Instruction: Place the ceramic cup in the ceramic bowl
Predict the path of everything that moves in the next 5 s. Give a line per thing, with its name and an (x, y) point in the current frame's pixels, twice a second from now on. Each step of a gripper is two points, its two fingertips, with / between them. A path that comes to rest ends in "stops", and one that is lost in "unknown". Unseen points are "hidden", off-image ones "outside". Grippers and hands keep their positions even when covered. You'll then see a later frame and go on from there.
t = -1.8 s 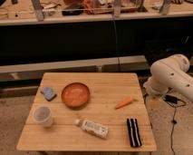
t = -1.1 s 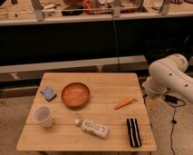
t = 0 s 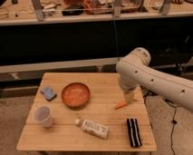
robot's right gripper: (127, 105)/(118, 85) (118, 102)/(108, 82) (112, 100)/(100, 81) (106, 98)/(93, 81) (98, 98)/(84, 82) (90, 100)/(74, 85) (87, 103)/(69, 88) (82, 104)/(65, 89) (77, 107)/(59, 92) (74, 110)/(55, 96) (72, 112)/(53, 98)

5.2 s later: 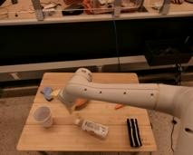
robot's right gripper: (69, 114)/(51, 101) (68, 117)/(49, 104) (67, 119)/(48, 108) (66, 122)/(47, 112) (65, 123)/(45, 114) stops

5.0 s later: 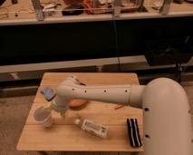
translucent white cup: (43, 116) (43, 116) (44, 116) (44, 115) (46, 114) (50, 109) (56, 102) (61, 96) (65, 93) (68, 90) (69, 89)
robot's right gripper: (64, 123)/(44, 115) (64, 123)/(43, 115) (62, 123)/(43, 115) (58, 121)/(46, 117) (53, 119)/(51, 119) (56, 112)/(55, 112) (61, 106)/(60, 105) (68, 101)/(67, 100) (71, 97)/(70, 97) (74, 95)/(73, 95) (75, 95)/(73, 93)

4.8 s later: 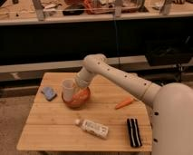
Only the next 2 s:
translucent white cup: (68, 90) (69, 88) (71, 88) (73, 91) (74, 93)
robot's right gripper: (74, 95)/(73, 94) (75, 94)/(73, 92) (79, 97)/(71, 88) (82, 99)/(70, 84) (82, 98)/(70, 84)

